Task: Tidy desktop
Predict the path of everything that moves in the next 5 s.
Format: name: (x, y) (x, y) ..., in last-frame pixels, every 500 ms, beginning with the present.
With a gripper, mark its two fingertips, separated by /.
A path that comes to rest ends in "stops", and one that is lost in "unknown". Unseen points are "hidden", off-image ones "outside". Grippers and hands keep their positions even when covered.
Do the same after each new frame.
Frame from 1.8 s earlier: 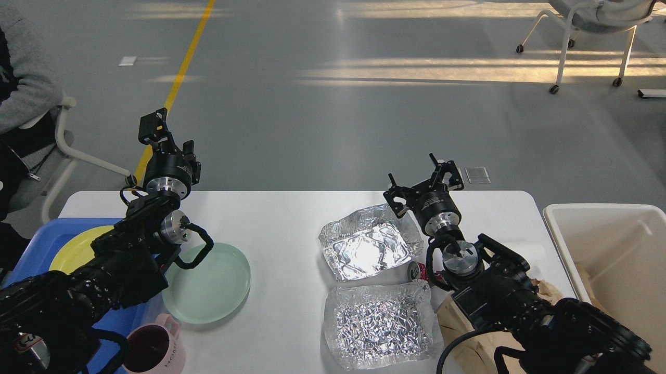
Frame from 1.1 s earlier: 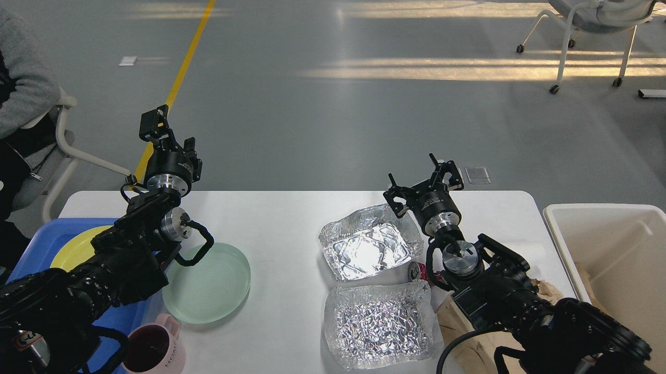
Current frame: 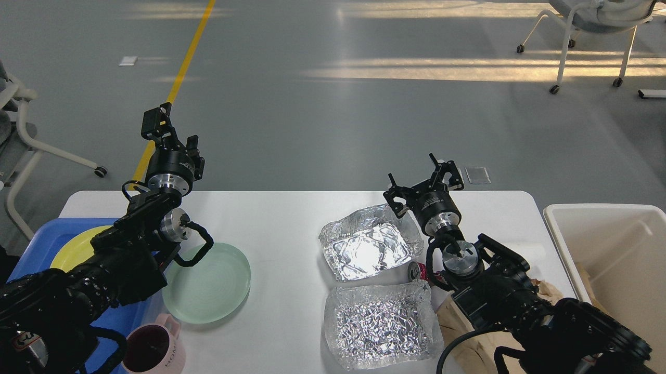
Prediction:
robot's left gripper: (168, 106)/(192, 136) (216, 73)/(224, 109) (269, 79)/(251, 112) (255, 94)/(219, 116) (240, 124)/(189, 125) (238, 135)/(183, 125) (232, 177)/(175, 163) (203, 247)/(149, 236) (190, 302)/(138, 290) (193, 335)/(144, 325) (194, 357)/(152, 351)

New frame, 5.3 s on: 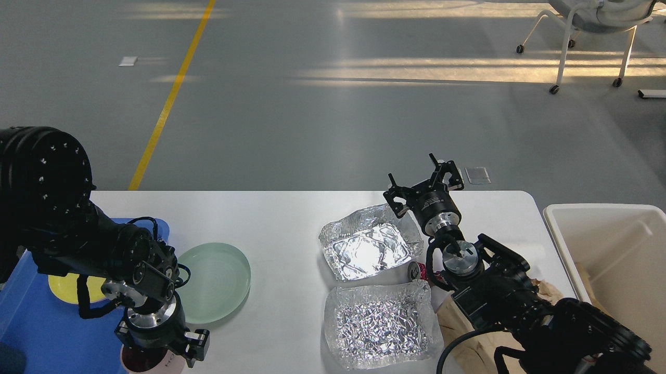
pink mug: (153, 349) (153, 348) (154, 344) (136, 293) (88, 271) (46, 317) (32, 338) (64, 354) stops
robot's left gripper: (184, 360)/(157, 355) (156, 365)/(156, 365) (163, 355)/(163, 355) (161, 299)/(161, 299) (118, 265)/(118, 265) (59, 318)/(59, 318) (55, 341)/(55, 341) (96, 356)/(71, 358) (102, 349)/(52, 355) (97, 310)/(42, 315) (113, 207)/(56, 203)

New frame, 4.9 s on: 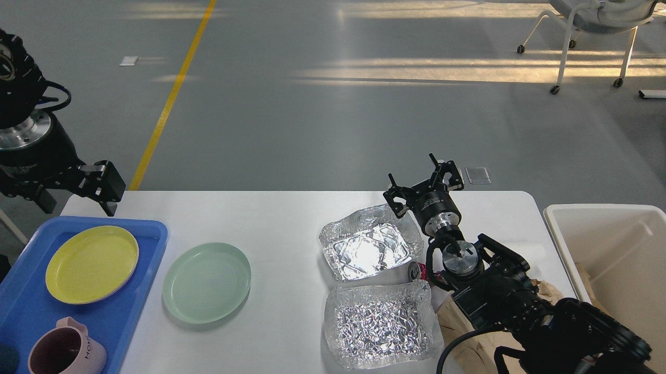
pale green plate: (207, 283) (207, 283) (207, 283) (207, 283) (207, 283) (208, 282) (212, 278) (211, 279) (206, 284) (186, 296) (176, 289)
robot's left gripper: (105, 218)/(49, 217) (167, 139)/(109, 126) (170, 159)/(113, 144) (211, 252)/(172, 245) (233, 288)/(204, 285) (234, 302)/(210, 299) (243, 307)/(220, 304) (241, 306)/(219, 302) (232, 312)/(220, 310) (223, 312)/(223, 312) (209, 289)/(209, 289)

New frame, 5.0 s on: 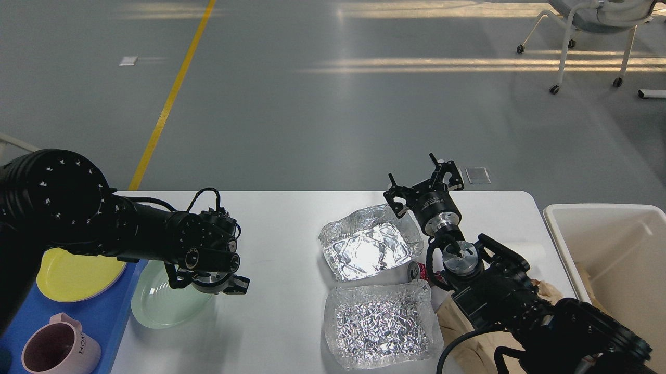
pale green plate: (175, 289) (200, 242) (128, 168) (98, 94) (32, 143) (13, 257) (46, 235) (61, 246) (79, 260) stops
robot's left gripper: (210, 288)/(210, 288) (239, 243)/(239, 243) (187, 176)/(187, 176) (151, 59)/(151, 59) (83, 118)/(83, 118) (58, 240)/(58, 240) (91, 220)/(91, 220) (104, 239)/(103, 239) (120, 243)/(95, 240) (146, 222)/(105, 221) (171, 174)/(127, 179)

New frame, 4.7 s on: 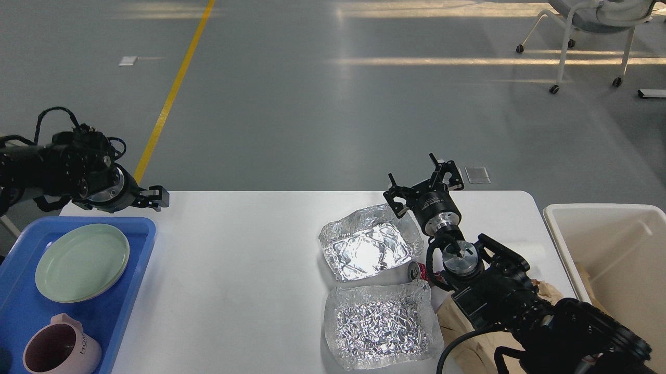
robot's left gripper: (156, 202)/(113, 203) (182, 137)/(134, 142) (185, 3)/(125, 7) outside (218, 62)/(168, 72) (210, 23)/(183, 56) (218, 85)/(194, 118) (154, 38)/(155, 82) (127, 29)/(140, 75) (127, 22)/(145, 68) (130, 19)/(155, 60)

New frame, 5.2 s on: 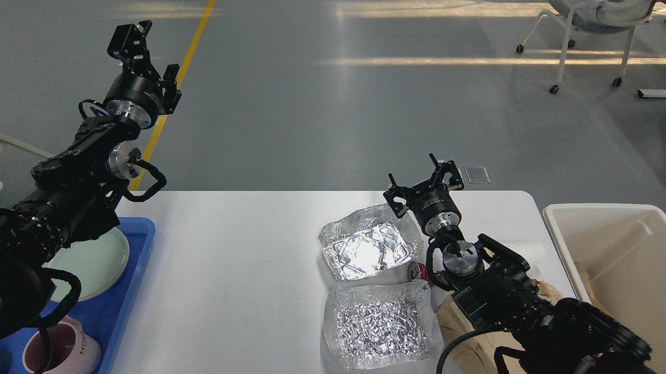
robot's left gripper: (148, 25)/(173, 64) (154, 41)/(186, 78) (146, 44)/(178, 80) (163, 56)/(195, 89) (181, 98)/(212, 127) (185, 115)/(216, 143) stops

